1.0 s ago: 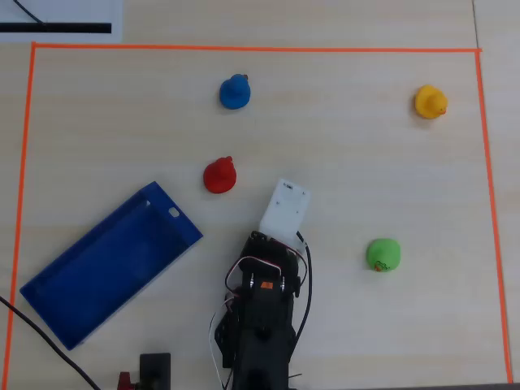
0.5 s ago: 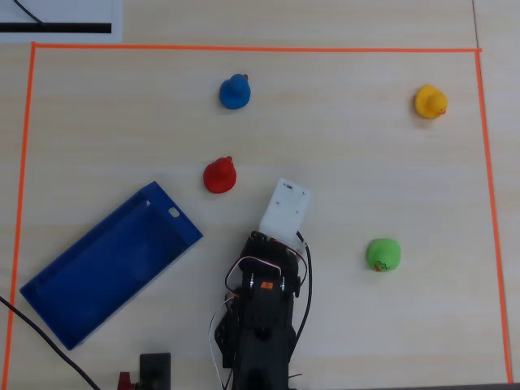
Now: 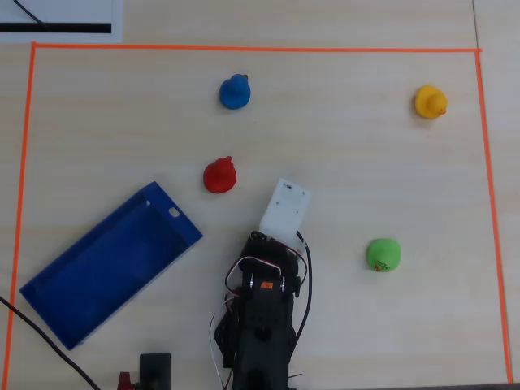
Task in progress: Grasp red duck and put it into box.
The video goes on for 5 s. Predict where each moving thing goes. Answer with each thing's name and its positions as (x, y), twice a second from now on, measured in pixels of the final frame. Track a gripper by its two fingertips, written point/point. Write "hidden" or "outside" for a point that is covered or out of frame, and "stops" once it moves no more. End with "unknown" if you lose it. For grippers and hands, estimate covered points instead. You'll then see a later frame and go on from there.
gripper: (268, 241)/(265, 240) (268, 241)/(265, 240) (268, 241)/(265, 240) (268, 241)/(268, 241) (271, 235)/(251, 225) (252, 188)/(220, 170) (234, 184)/(203, 167) (232, 179)/(202, 162) (230, 179)/(223, 175) (197, 202)/(190, 197) (173, 251)/(166, 248)

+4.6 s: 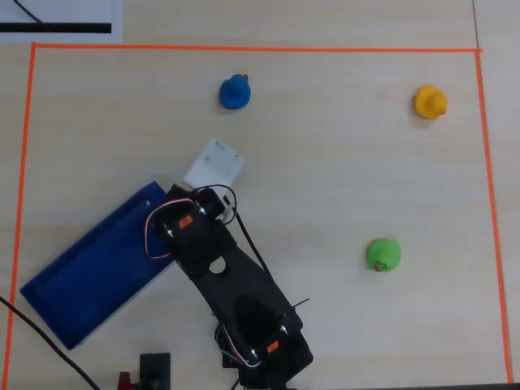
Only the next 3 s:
gripper: (188, 218)/(181, 213) (169, 253)/(161, 251) (131, 267)/(122, 267) (142, 256)/(106, 258) (237, 163)/(237, 163) (263, 224)/(263, 224) (264, 241)/(264, 241)

